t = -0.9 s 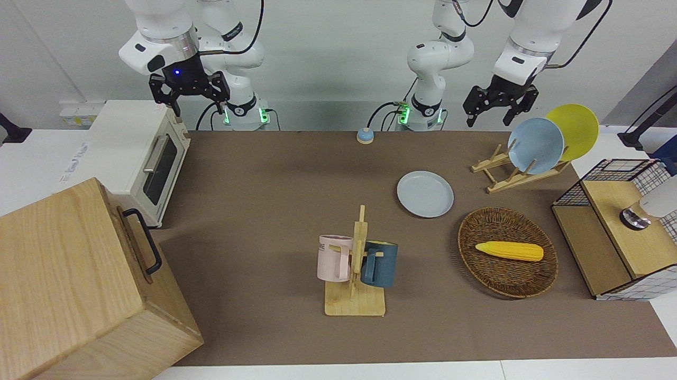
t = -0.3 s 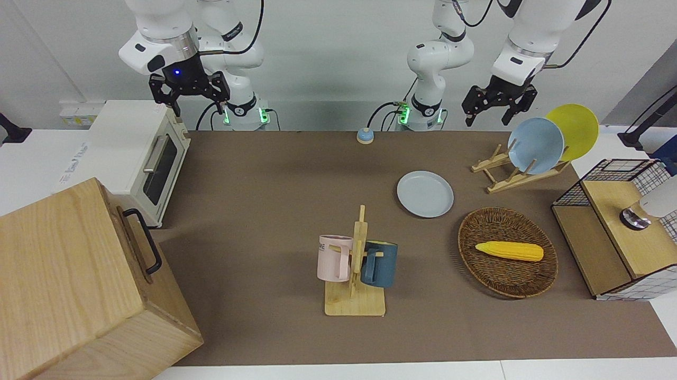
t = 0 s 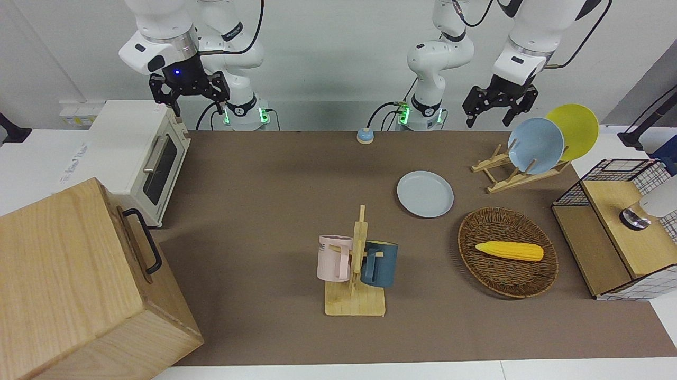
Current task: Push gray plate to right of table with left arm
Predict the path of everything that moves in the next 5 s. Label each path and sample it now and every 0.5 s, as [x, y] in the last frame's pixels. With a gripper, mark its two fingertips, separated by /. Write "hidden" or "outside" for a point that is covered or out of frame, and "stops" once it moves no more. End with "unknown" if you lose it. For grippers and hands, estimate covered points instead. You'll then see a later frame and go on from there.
gray plate: [425, 194] [425, 194] [425, 194] [425, 194] [425, 194] [425, 194] [425, 194] [420, 188] [411, 186] [358, 182] [328, 182]
right gripper: [470, 127]/[506, 126] [471, 130]/[507, 128] [461, 140]/[496, 139] [460, 160]/[490, 161] [446, 170]/[473, 172] [442, 175]/[468, 176] [439, 185]/[453, 186] [439, 186]/[445, 188] [431, 185]/[436, 187] [377, 176]/[383, 179] [348, 174]/[354, 177]

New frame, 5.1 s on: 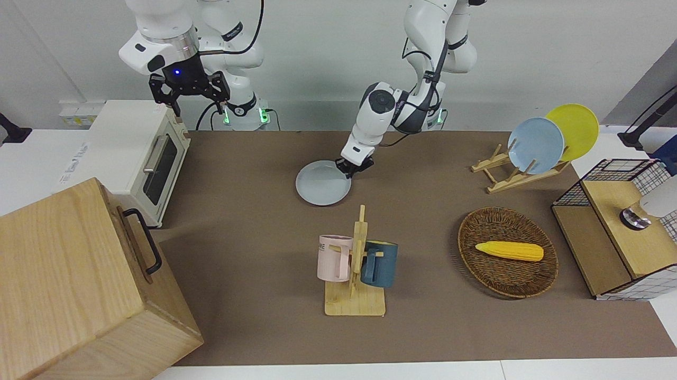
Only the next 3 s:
gray plate: [324, 183] [303, 186] [292, 188] stops
right gripper: [344, 174]/[349, 177] [323, 176]/[328, 179] [315, 180]/[327, 183] [328, 186]/[357, 186] [357, 183]/[386, 184] [393, 168]/[426, 170] [425, 155]/[460, 157]

